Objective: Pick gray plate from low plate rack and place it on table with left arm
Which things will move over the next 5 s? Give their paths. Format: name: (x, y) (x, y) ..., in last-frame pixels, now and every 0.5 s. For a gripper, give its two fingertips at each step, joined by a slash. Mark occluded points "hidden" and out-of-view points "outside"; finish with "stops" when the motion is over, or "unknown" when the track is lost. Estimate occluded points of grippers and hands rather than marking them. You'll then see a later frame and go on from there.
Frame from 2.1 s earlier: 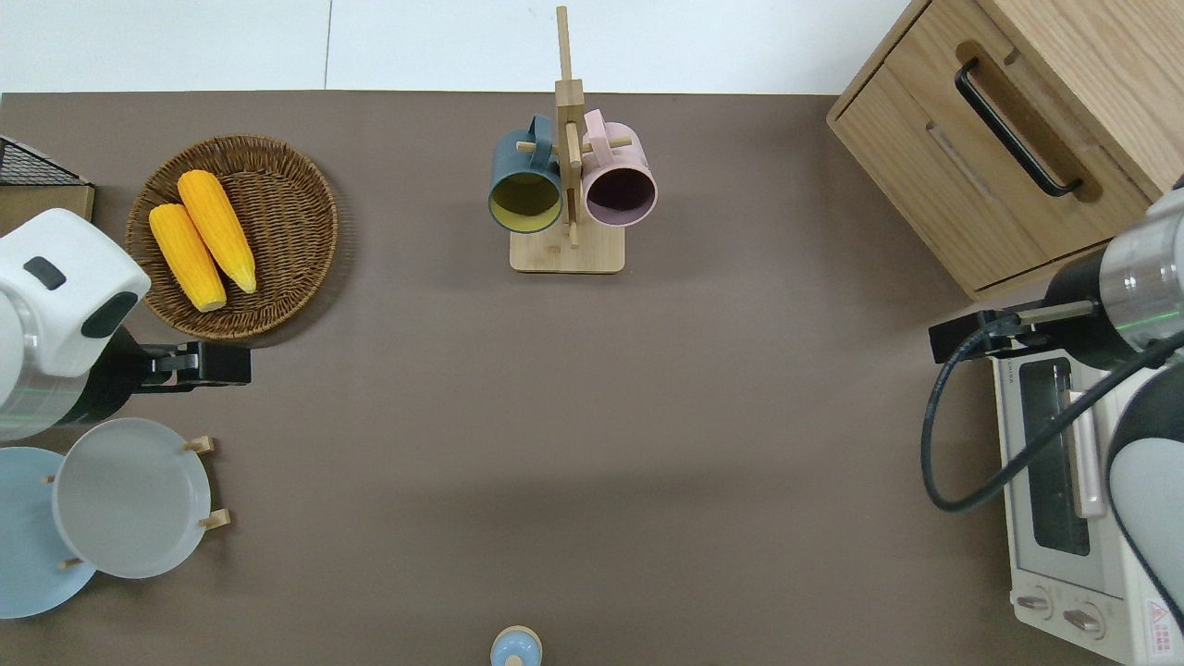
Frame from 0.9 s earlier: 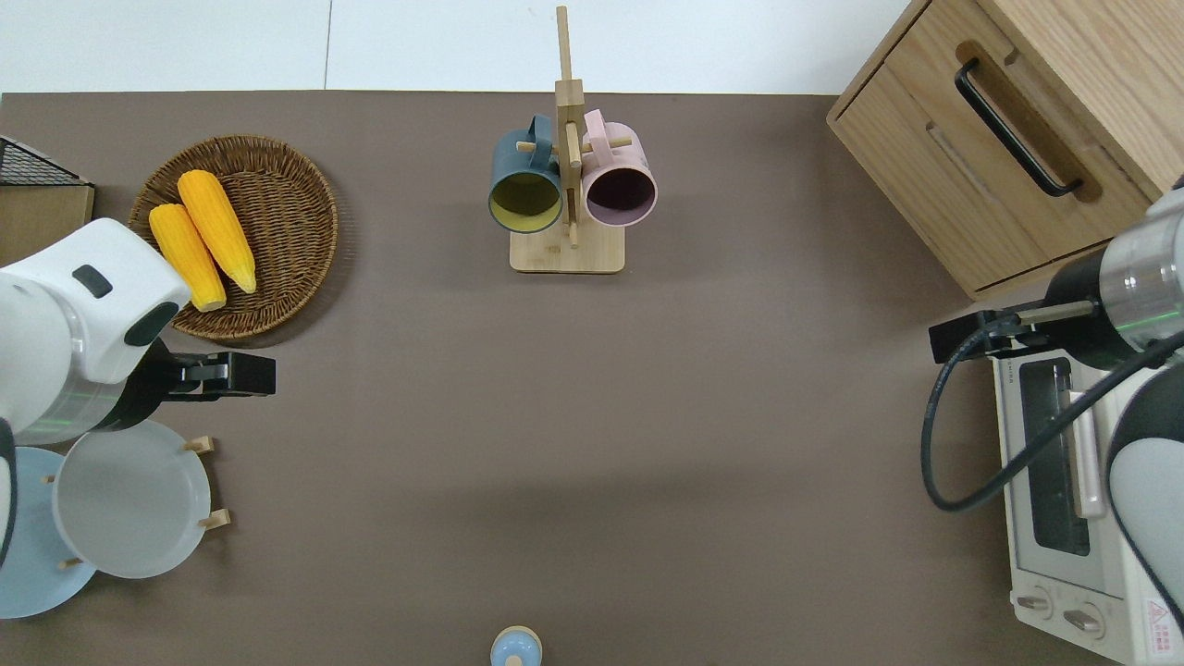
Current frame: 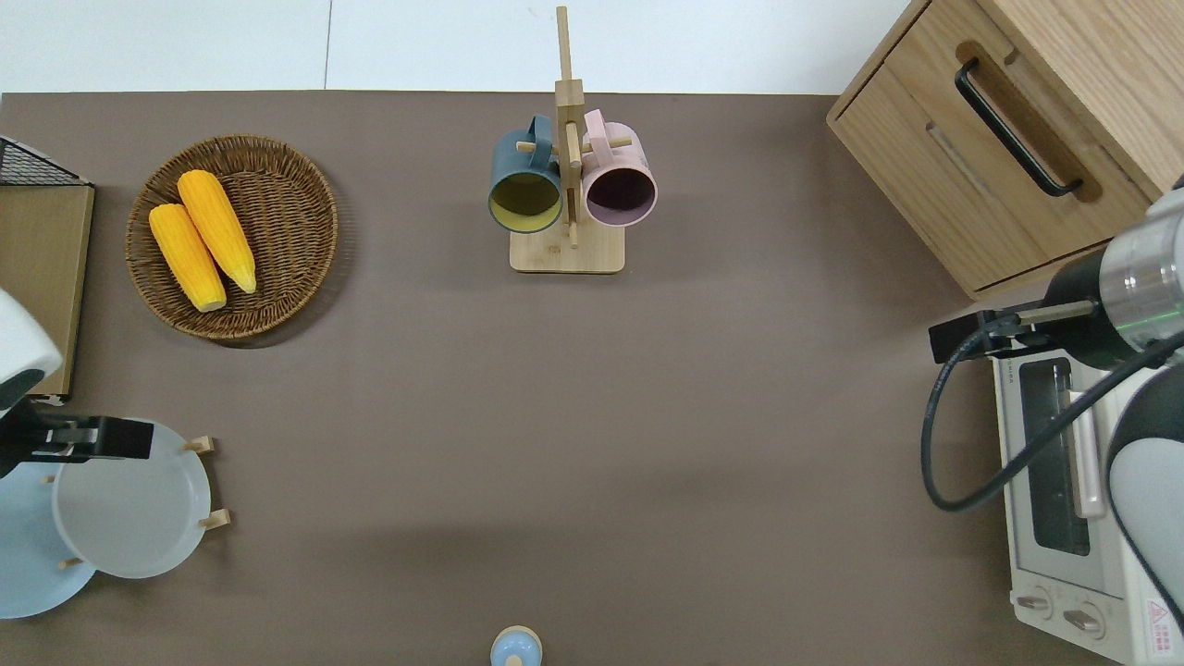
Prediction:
gray plate: (131, 498) (131, 498) (131, 498) (131, 498) (131, 498) (131, 498) (131, 497) (131, 496) (120, 501) (73, 516) (32, 533)
robot's left gripper: (143, 448)/(30, 448) (53, 486)/outside (49, 494)/outside (85, 495)/outside (111, 493)/(19, 497) (129, 496)/(42, 501) (120, 498)/(65, 502) (100, 499)/(90, 499) (93, 503)/(84, 503) (30, 513)/(20, 515) outside

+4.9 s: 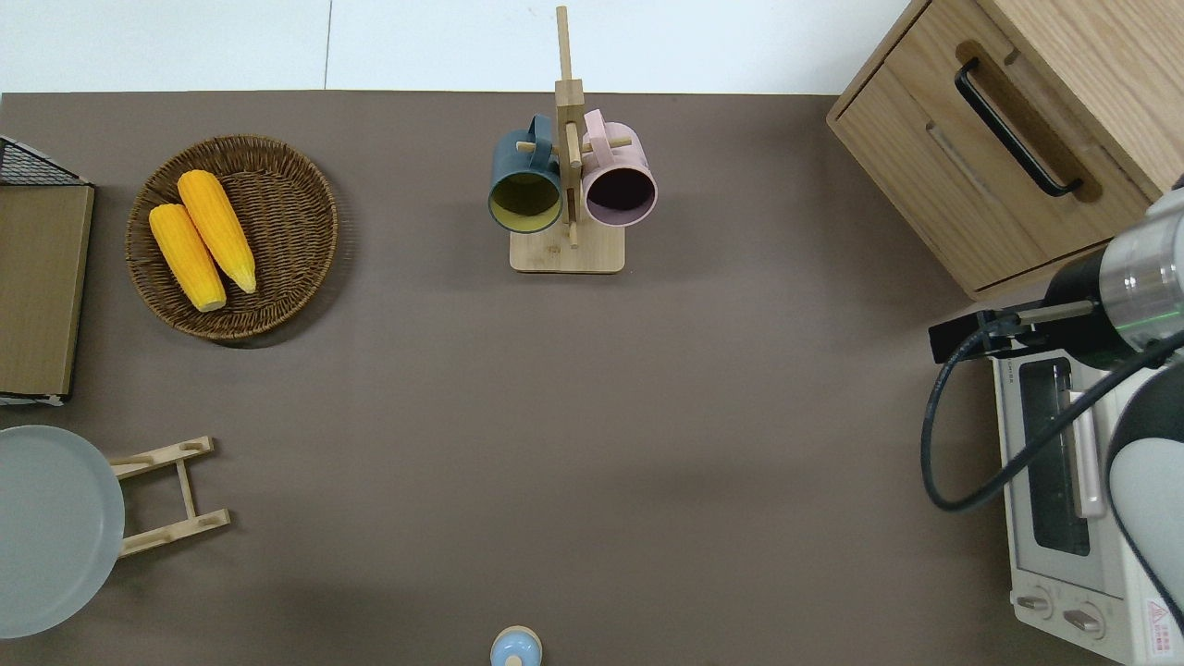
gray plate: (26, 531) (59, 538) (134, 535) (211, 536) (248, 537) (276, 533) (300, 531) (315, 526) (322, 520) (329, 513) (335, 507)
robot's left gripper: outside (5, 537)/outside (89, 531)/(82, 533) (173, 531)/(168, 533) (213, 530)/(208, 531) (241, 527)/(237, 528) (266, 525)/(261, 525) (283, 522)/(279, 522) (291, 511)/(287, 511) (297, 509)/(293, 508) (304, 505)/(279, 504)

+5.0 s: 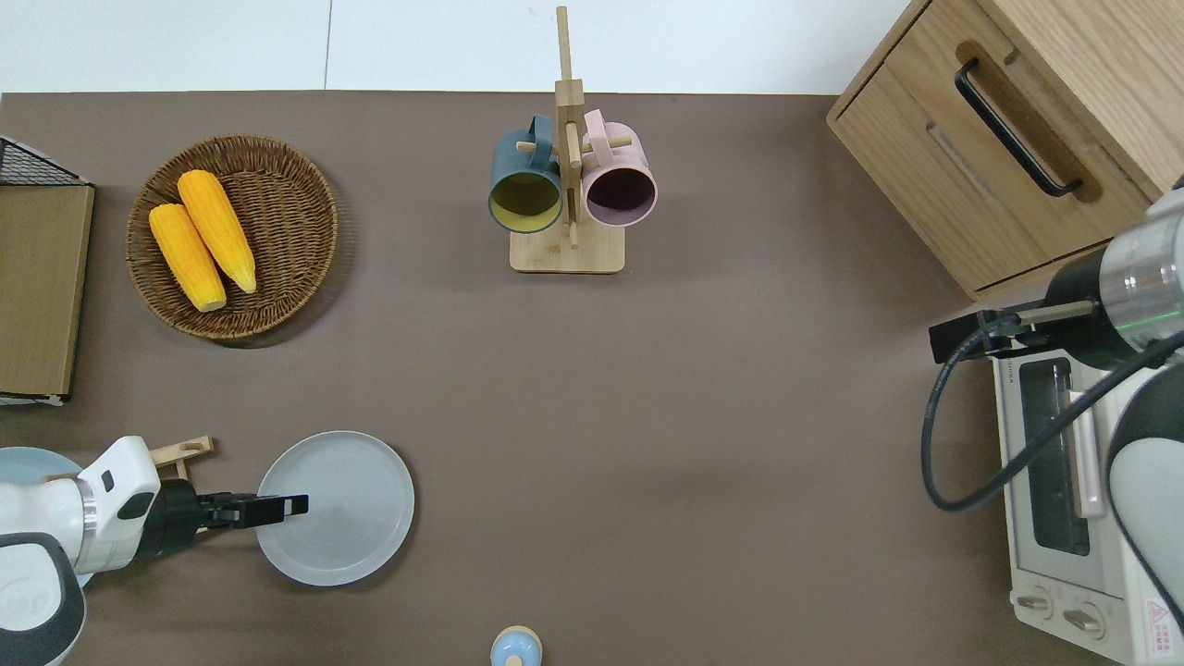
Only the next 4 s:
robot's left gripper: (304, 505)/(279, 504) (298, 496)/(254, 493) (252, 466)/(201, 466) (85, 448)/outside (72, 451)/outside (65, 445)/outside (129, 421)/(18, 429) (171, 413)/(71, 418) (165, 415)/(66, 419)

